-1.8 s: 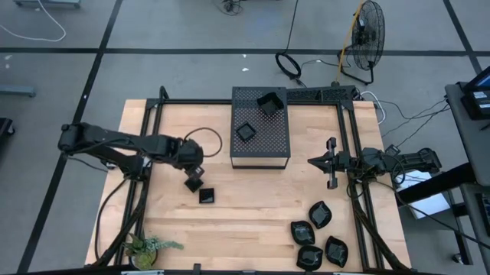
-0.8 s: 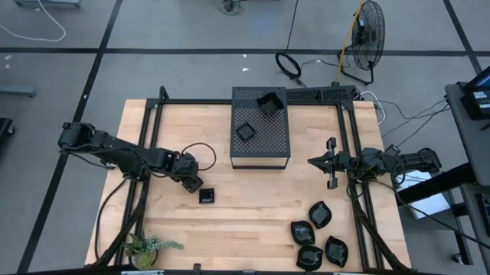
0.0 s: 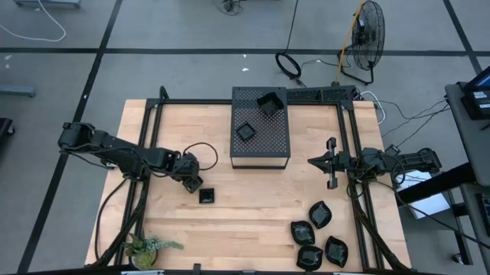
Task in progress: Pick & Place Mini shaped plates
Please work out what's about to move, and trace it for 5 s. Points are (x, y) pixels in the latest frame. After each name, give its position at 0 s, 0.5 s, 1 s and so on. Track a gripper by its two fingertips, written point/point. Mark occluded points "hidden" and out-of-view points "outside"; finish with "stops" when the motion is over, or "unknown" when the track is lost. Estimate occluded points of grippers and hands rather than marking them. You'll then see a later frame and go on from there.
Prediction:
small black square plate: (194, 183) (194, 182) (194, 182) (197, 180) (201, 179) (207, 175) (223, 161) (240, 136) (241, 127) stops
robot's left gripper: (190, 176)/(194, 180) (190, 174)/(193, 178) (190, 174)/(193, 178) (191, 175)/(192, 177) (193, 176)/(193, 176) (205, 170)/(205, 170) (220, 156)/(221, 156) (234, 128)/(234, 128) (240, 122)/(241, 122) stops

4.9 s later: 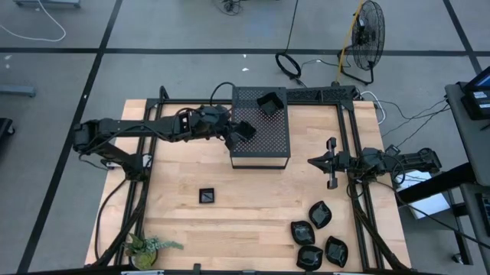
robot's left gripper: (240, 124)/(241, 125) (239, 121)/(240, 122) (239, 121)/(240, 122) (232, 124)/(233, 126) (234, 124)/(235, 126) (230, 132)/(230, 132) (230, 125)/(230, 125) (235, 125)/(236, 125) (230, 128)/(231, 128) (226, 159)/(226, 160) (211, 188)/(212, 190)

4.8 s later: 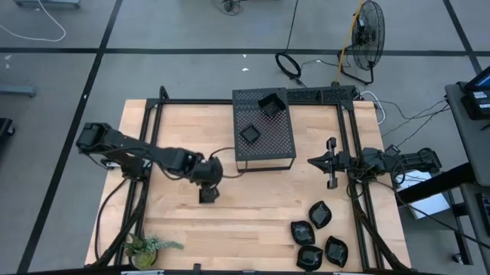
small black square plate: (207, 196) (207, 196) (208, 196) (209, 195) (209, 194) (210, 192) (212, 184) (222, 164) (242, 134) (248, 129) (249, 129)
robot's left gripper: (215, 180)/(216, 181) (194, 191)/(199, 195) (194, 190)/(201, 195) (198, 191)/(206, 195) (198, 190)/(206, 194) (202, 190)/(203, 191) (207, 180)/(207, 180) (215, 158)/(215, 158) (242, 129)/(242, 129) (246, 121)/(246, 121) (245, 121)/(245, 121)

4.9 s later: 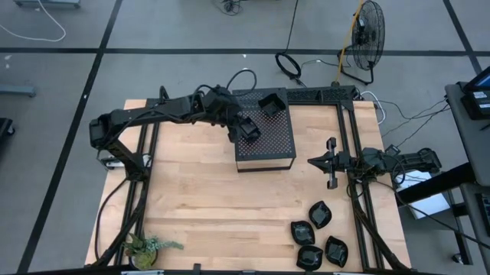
robot's left gripper: (245, 120)/(245, 121) (246, 122)/(246, 124) (239, 126)/(239, 127) (206, 132)/(206, 133) (189, 147)/(189, 147) (194, 159)/(194, 160) stops

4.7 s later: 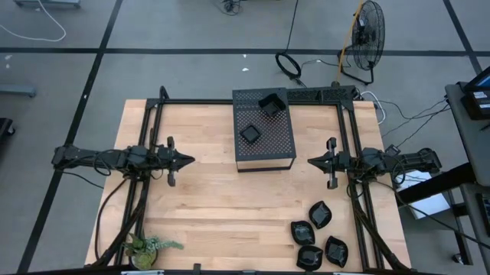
black leaf-shaped plate: (320, 215) (320, 215) (320, 215) (320, 215) (320, 215) (320, 215) (320, 215) (322, 213) (311, 195) stops
robot's right gripper: (308, 161)/(308, 161) (308, 161)/(308, 161) (310, 161)/(310, 161) (332, 161)/(330, 159) (321, 213)/(313, 206) (324, 214)/(329, 207) (325, 210)/(330, 206) (324, 206)/(326, 204) (315, 185)/(315, 185) (314, 182)/(318, 179) (317, 192)/(322, 189)

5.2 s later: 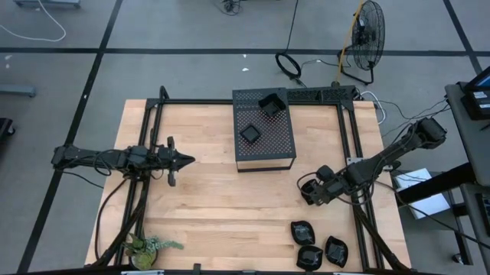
black leaf-shaped plate: (312, 192) (315, 192) (301, 196) (290, 186) (281, 151) (280, 147) (279, 142) stops
robot's right gripper: (317, 192)/(321, 190) (319, 191)/(319, 190) (308, 190)/(308, 190) (295, 188)/(295, 188) (290, 147)/(290, 147) (287, 138)/(287, 138) (289, 134)/(290, 133) (309, 161)/(304, 155) (298, 221)/(295, 210) (309, 225)/(312, 218) (306, 228)/(309, 223)

